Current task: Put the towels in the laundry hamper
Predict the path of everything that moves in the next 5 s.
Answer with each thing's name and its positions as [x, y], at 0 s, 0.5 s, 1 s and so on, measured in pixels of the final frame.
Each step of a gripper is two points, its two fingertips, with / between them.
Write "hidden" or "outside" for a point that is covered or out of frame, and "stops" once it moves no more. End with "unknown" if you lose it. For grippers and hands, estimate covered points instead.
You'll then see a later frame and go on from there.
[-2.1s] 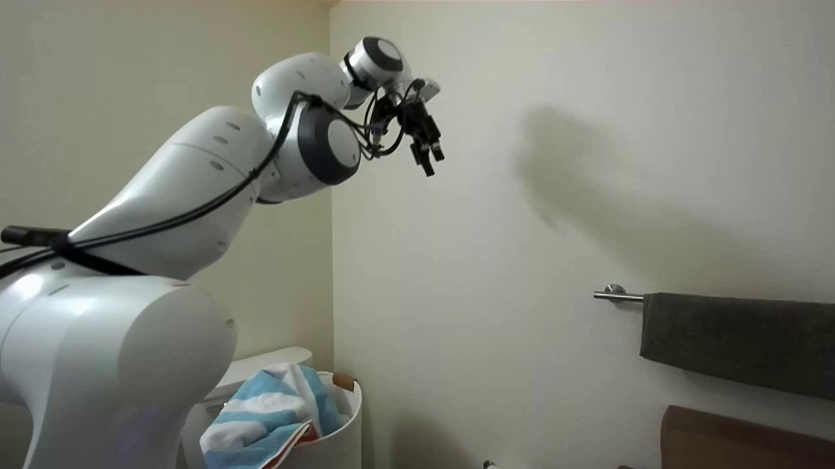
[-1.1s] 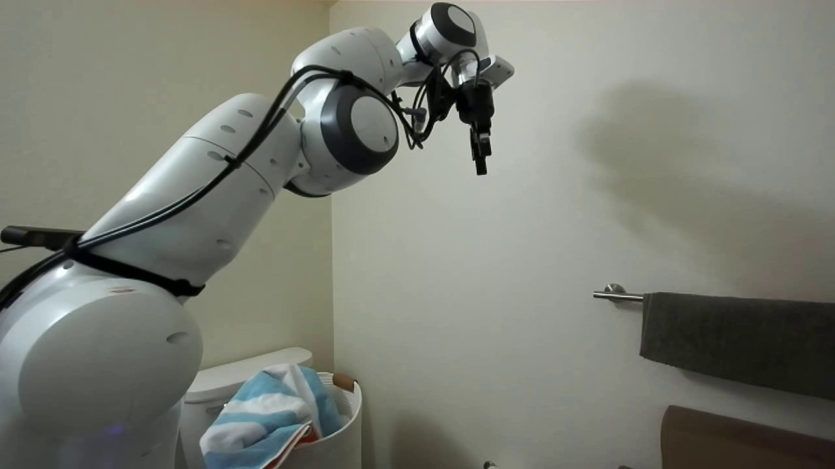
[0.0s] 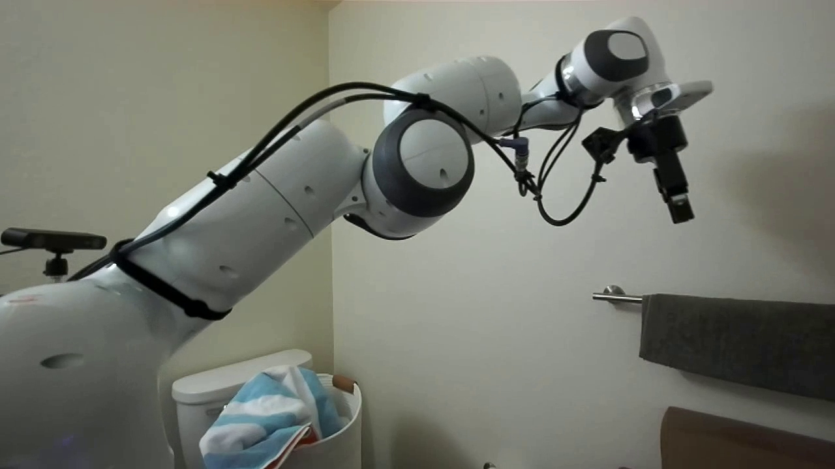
gripper: [685, 216]/[682, 219] [712, 315]/[711, 314] [707, 319]/[706, 316] [743, 406]/[744, 391] [706, 405]/[708, 379] [672, 383]/[671, 359] [698, 387]/[690, 356] [782, 408]/[758, 355] [810, 414]/[799, 347] [698, 381]/[702, 326] [647, 382]/[650, 334]

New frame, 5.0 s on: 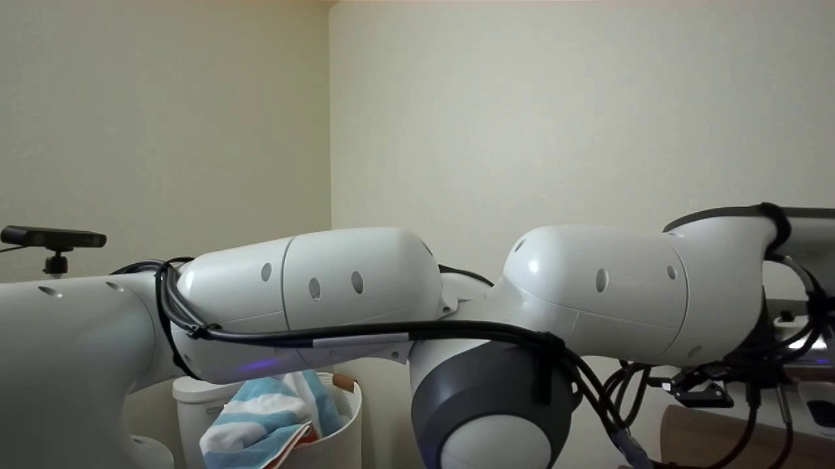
gripper: [647, 382]/[650, 334] [597, 379]/[596, 336] [540, 398]/[528, 359] [562, 402]/[537, 366] [585, 396]/[555, 360] [586, 399]/[553, 367] [555, 389]/[521, 371] [573, 349]/[535, 347] [608, 320]/[571, 333] [644, 292]/[609, 310] [672, 306]/[632, 323]

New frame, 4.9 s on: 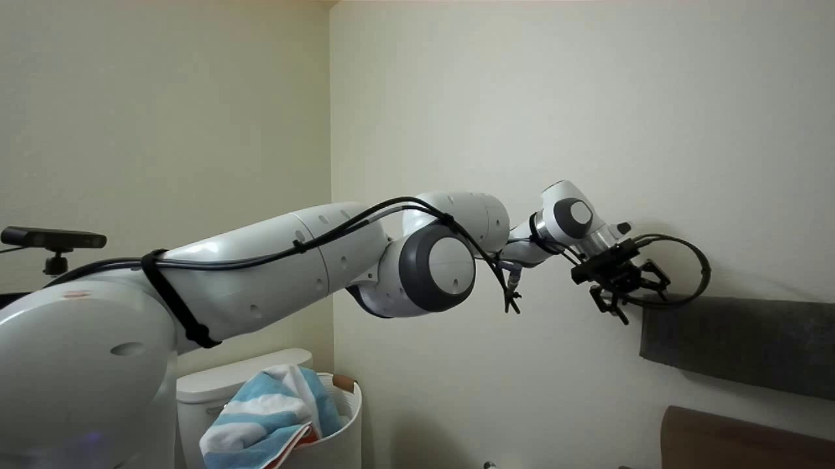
gripper: [669, 305]/[630, 322] [673, 312]/[635, 328] [672, 313]/[635, 329] [679, 313]/[641, 330] [692, 314]/[653, 330] [683, 314]/[644, 328] [664, 316]/[627, 330] [666, 316]/[630, 330] [674, 314]/[637, 327] stops

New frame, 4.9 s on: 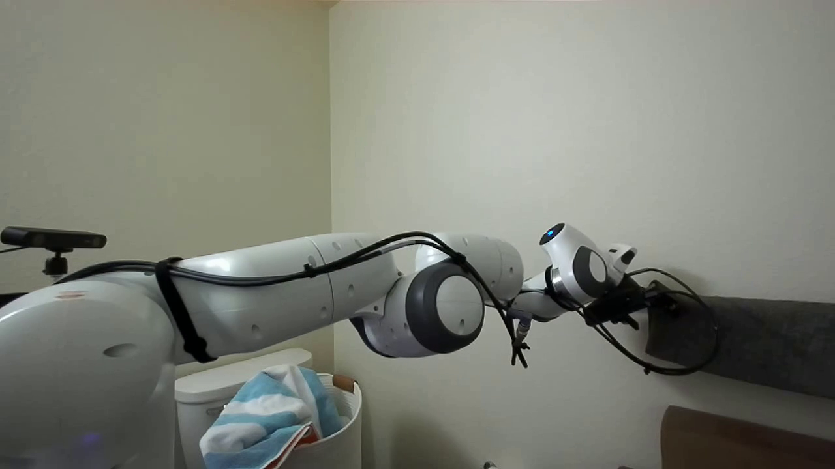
gripper: [676, 314]/[640, 326] [675, 315]/[640, 327] [670, 316]/[635, 328] [668, 311]/[640, 327] [676, 294]/[656, 312] [686, 288]/[676, 305] [692, 303]/[689, 310] [693, 312]/[690, 316] [675, 295]/[671, 298] [673, 271]/[668, 274] [690, 293]/[685, 296]

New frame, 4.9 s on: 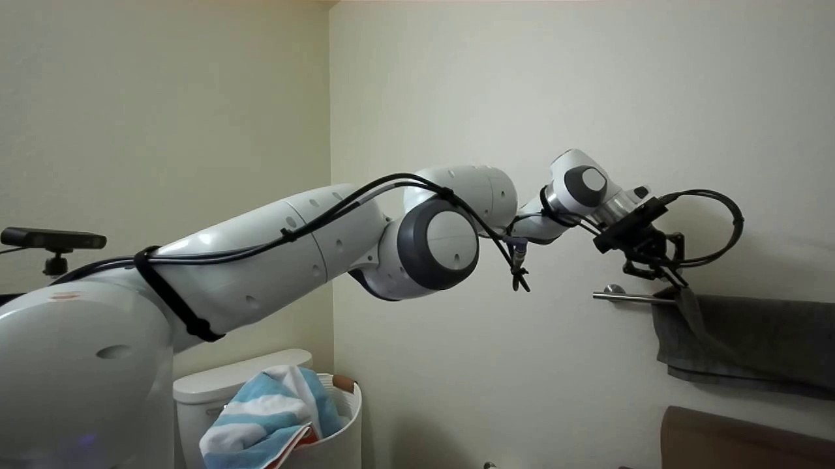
gripper: [687, 284]/[682, 287] [697, 309]/[693, 311] [706, 311]/[703, 313] [699, 302]/[675, 307] [714, 308]/[666, 313] [715, 335]/[679, 336] [712, 314]/[704, 314] [693, 318]/[690, 318] [707, 332]/[684, 330] [708, 325]/[662, 324] [695, 313]/[651, 312]

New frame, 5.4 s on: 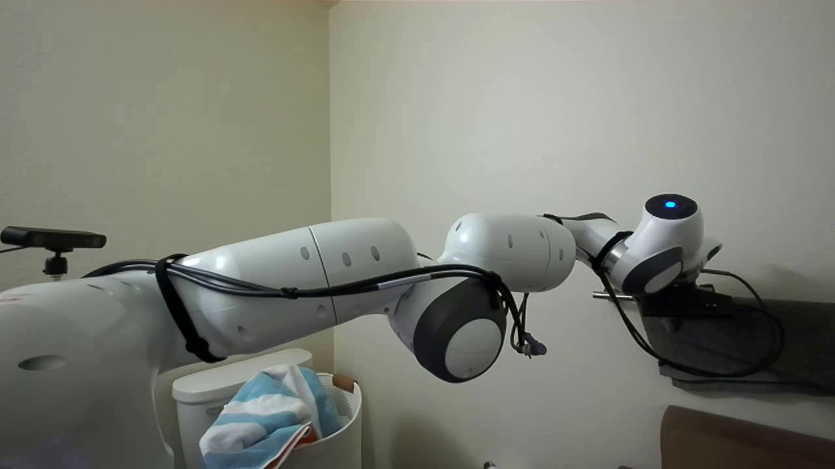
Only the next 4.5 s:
dark gray towel: [745, 345] [744, 345] [739, 343] [725, 324] [704, 294] [672, 265] [623, 260] [560, 252] [486, 234] [473, 231]
gripper: [686, 315]/[661, 315] [676, 315]/[669, 315] [668, 314]/[662, 314] [657, 283]/[652, 284] [649, 233]/[644, 235] [623, 192]/[618, 194] [608, 196]/[604, 198] [525, 201]/[522, 203] [475, 176]/[472, 178] [470, 174]/[467, 176]

